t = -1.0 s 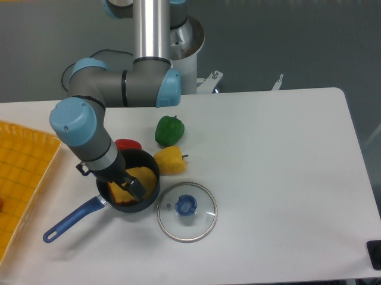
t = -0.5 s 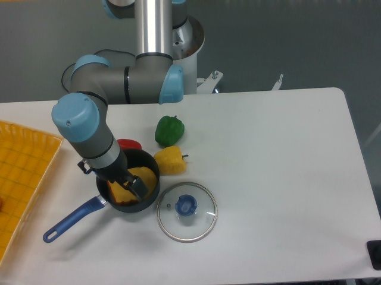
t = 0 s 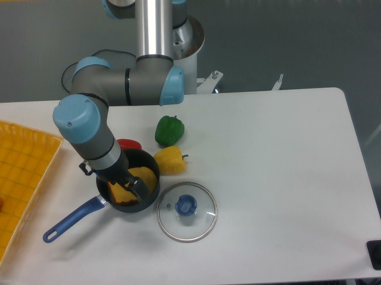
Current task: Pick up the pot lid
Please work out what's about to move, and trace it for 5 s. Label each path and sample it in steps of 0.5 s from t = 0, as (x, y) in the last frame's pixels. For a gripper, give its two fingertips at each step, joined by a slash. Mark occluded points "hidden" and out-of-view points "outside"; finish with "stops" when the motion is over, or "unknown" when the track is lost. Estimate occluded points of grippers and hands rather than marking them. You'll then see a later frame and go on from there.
gripper: (142, 199)/(117, 183) (147, 198)/(118, 187) (176, 206)/(143, 203) (186, 208)/(154, 200) (197, 210)/(169, 195) (198, 209)/(169, 196) (200, 210)/(171, 197) (205, 212)/(177, 198) stops

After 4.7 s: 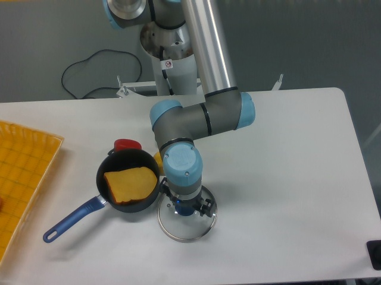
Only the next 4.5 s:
glass pot lid with blue knob: (187, 212) (187, 212) (187, 212) (187, 212) (186, 212) (187, 210) (189, 205) (185, 193) (178, 180) (174, 177)
gripper: (203, 212)/(175, 198) (202, 212)/(175, 198) (201, 212)/(173, 198) (200, 213)/(173, 198) (196, 211)/(178, 201) (193, 209)/(182, 204) (193, 203)/(183, 196) (194, 194)/(184, 185) (182, 176)/(172, 167) (179, 174)/(169, 165)

